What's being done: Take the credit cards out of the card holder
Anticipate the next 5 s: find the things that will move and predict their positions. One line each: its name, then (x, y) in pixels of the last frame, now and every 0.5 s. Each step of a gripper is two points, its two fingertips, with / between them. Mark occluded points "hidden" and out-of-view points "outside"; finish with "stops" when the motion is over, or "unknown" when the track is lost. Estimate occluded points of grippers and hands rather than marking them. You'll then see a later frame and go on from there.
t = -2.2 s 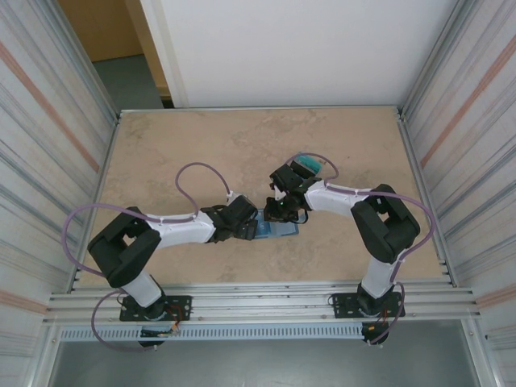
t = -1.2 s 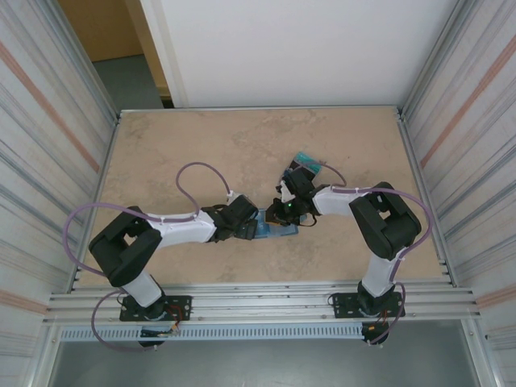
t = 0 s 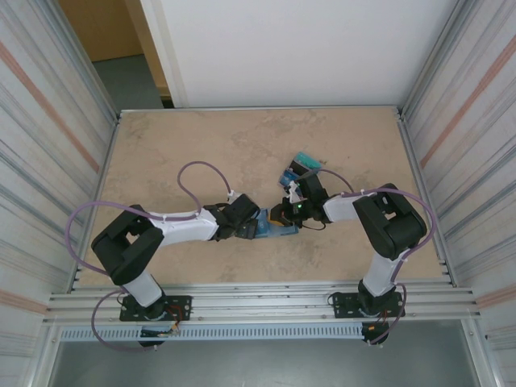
blue credit card: (263, 222) (264, 221) (264, 219) (265, 219) (267, 220) (268, 221) (268, 220) (268, 218) (271, 217) (276, 217) (281, 211)
robot's left gripper: (223, 218)/(250, 223) (223, 218)/(250, 223) (223, 217)/(250, 223) (223, 217)/(250, 223) (223, 216)/(250, 222) (231, 206)/(258, 212) (232, 209)/(258, 216) (231, 209)/(258, 216) (231, 210)/(258, 216) (229, 209)/(255, 216) (220, 208)/(246, 214)
robot's right gripper: (267, 219)/(268, 219) (268, 217)/(269, 218) (267, 215)/(268, 216) (270, 215)/(271, 216) (272, 216)/(273, 217) (273, 219)/(273, 219) (274, 218)/(274, 218) (275, 215)/(276, 216) (268, 215)/(270, 217) (273, 216)/(274, 217) (282, 214)/(282, 214)

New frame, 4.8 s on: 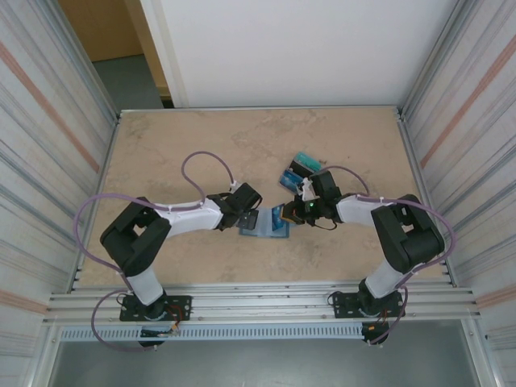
blue credit card: (279, 217) (284, 202) (294, 173) (295, 173) (296, 174) (295, 177) stops
robot's left gripper: (223, 208)/(249, 214) (218, 205)/(245, 212) (210, 208)/(238, 214) (206, 209)/(235, 214) (205, 209)/(234, 214) (205, 209)/(234, 214) (205, 209)/(234, 214) (203, 208)/(232, 212) (186, 207)/(216, 208) (166, 208)/(197, 205) (145, 202)/(177, 195)
robot's right gripper: (280, 215)/(280, 216) (286, 200)/(286, 200) (296, 173)/(296, 173) (299, 167)/(299, 167) (298, 169)/(299, 168) (297, 177)/(297, 176) (295, 178)/(299, 176) (296, 168)/(305, 163) (311, 173)/(330, 166) (331, 177)/(363, 173) (359, 175)/(392, 184)

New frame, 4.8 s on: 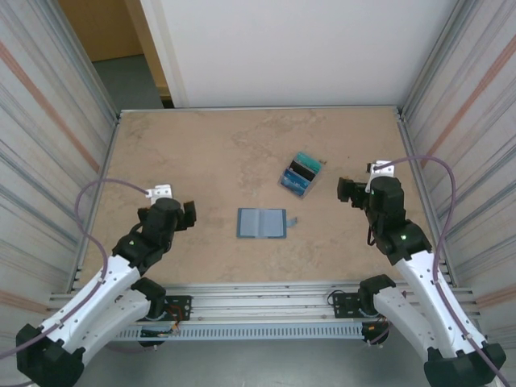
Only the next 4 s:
robot's left gripper: (153, 206)/(185, 201) (144, 197)/(175, 192) (138, 193)/(167, 189) (155, 187)/(183, 188) (156, 173)/(183, 175) (158, 177)/(184, 179) stops
robot's right gripper: (346, 177)/(379, 179) (362, 178)/(393, 189) (355, 180)/(386, 188) (365, 179)/(394, 190) (358, 180)/(387, 188) (357, 179)/(385, 186) (347, 175)/(373, 179) stops

